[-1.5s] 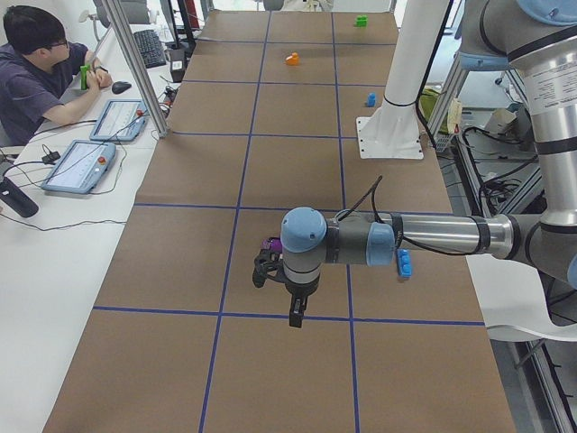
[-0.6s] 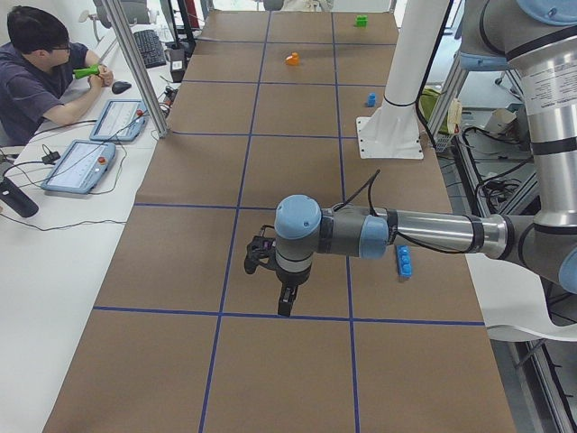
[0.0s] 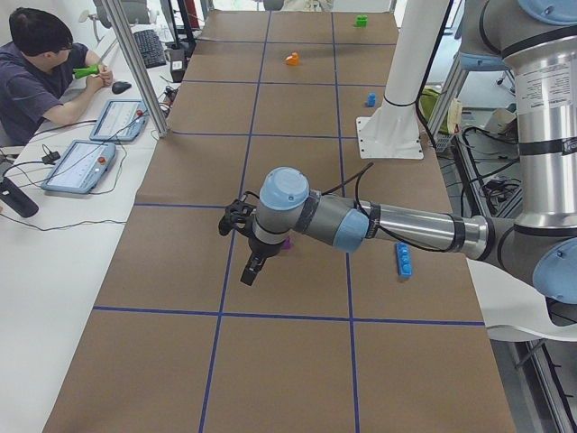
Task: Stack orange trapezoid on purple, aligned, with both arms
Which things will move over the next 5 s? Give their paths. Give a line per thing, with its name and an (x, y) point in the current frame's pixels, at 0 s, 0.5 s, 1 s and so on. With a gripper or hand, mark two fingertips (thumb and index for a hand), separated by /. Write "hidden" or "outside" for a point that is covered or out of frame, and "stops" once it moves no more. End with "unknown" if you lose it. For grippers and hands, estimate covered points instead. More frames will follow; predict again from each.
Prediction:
purple trapezoid block: (276, 244) (276, 244) (276, 244) (276, 244) (276, 244) (276, 244) (276, 244) (275, 241) (268, 219) (273, 178) (277, 140)
robot's left gripper: (249, 282)/(264, 254) (253, 266)/(266, 239) (266, 256)/(271, 230) (279, 250)/(280, 227) (278, 249)/(279, 228) (275, 250)/(276, 233) (276, 249)/(277, 240) (276, 247)/(277, 239) (267, 222)/(268, 215) (267, 173)/(269, 166) (276, 143)/(278, 137)
robot's right gripper: (288, 1)/outside (284, 7)/outside (285, 14)/(279, 7) stops

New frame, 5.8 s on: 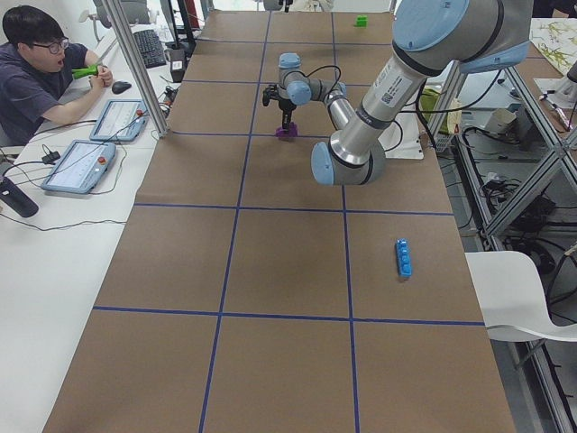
robot's left gripper: (286, 134)/(288, 129) (288, 135)/(289, 130) (288, 136)/(289, 131) (289, 136)/(290, 131) (287, 135)/(290, 122) (281, 141)/(287, 127) (263, 175)/(277, 160) (253, 188)/(270, 172) stops
robot's right gripper: (286, 17)/(280, 10) (286, 17)/(280, 10) (286, 17)/(280, 10) (286, 17)/(280, 10) (286, 17)/(280, 10) (286, 22)/(283, 16) (285, 38)/(285, 30) (287, 56)/(290, 49) (290, 61)/(293, 54) (292, 63)/(294, 57) (293, 64)/(294, 60)

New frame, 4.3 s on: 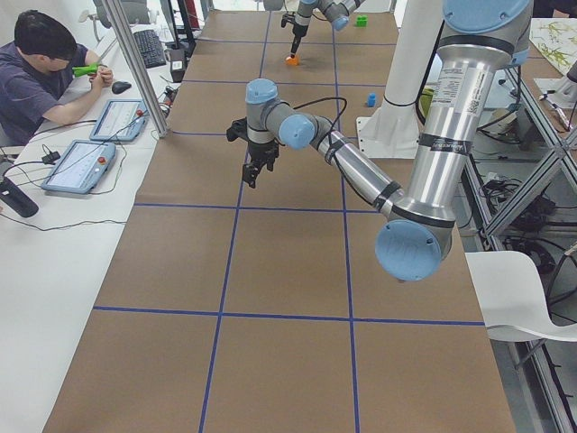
orange trapezoid block: (292, 60) (292, 60) (291, 60) (284, 62) (277, 67) (281, 87) (285, 103) (287, 113) (290, 124) stops
robot's left gripper: (253, 188)/(270, 172) (253, 187)/(270, 172) (253, 188)/(270, 173) (247, 212)/(262, 194) (241, 266)/(257, 241) (252, 309)/(268, 279) (259, 316)/(275, 285) stops
robot's right gripper: (292, 62)/(294, 56) (292, 64)/(295, 58) (293, 64)/(294, 61) (289, 66)/(289, 63) (275, 72)/(276, 68) (282, 92)/(282, 89) (290, 119)/(291, 115) (291, 125)/(293, 121) (293, 127)/(294, 122) stops

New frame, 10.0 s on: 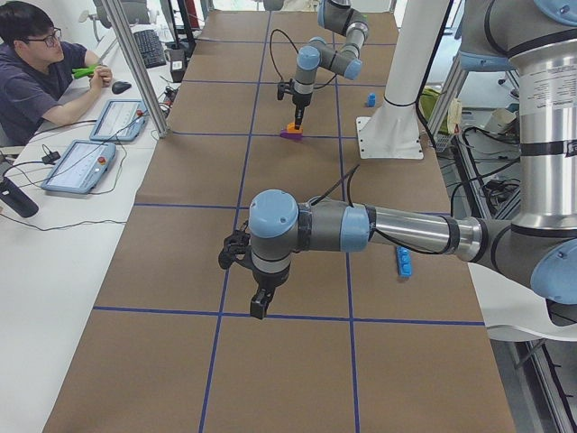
green-handled rod tool: (86, 71) (86, 71) (86, 71) (85, 71) (86, 71) (87, 71) (88, 70) (89, 68) (87, 63) (79, 57) (72, 52)
hand on the left: (96, 69)/(100, 66) (96, 69)/(100, 66) (95, 69)/(100, 66) (93, 69)/(98, 64) (89, 70)/(95, 66) (86, 71)/(92, 68) (83, 71)/(89, 70) (80, 71)/(87, 70) (77, 71)/(84, 70) (74, 67)/(80, 65) (74, 61)/(79, 58)
robot's left gripper: (262, 313)/(277, 282) (262, 313)/(277, 282) (262, 313)/(277, 282) (265, 316)/(279, 284) (275, 324)/(288, 291) (276, 325)/(288, 292) (280, 321)/(289, 287) stops
robot's right gripper: (298, 132)/(298, 128) (297, 133)/(298, 128) (297, 134)/(298, 123) (297, 125)/(297, 112) (280, 88)/(281, 77) (261, 47)/(258, 37) (269, 18)/(265, 9) (289, 12)/(286, 4) (300, 12)/(297, 4) stops

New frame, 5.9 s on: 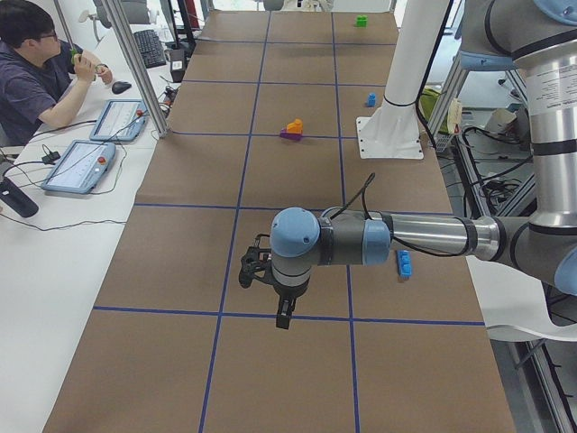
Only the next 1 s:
hand on the left: (75, 59)/(79, 55) (65, 57)/(71, 53) (55, 56)/(63, 51)

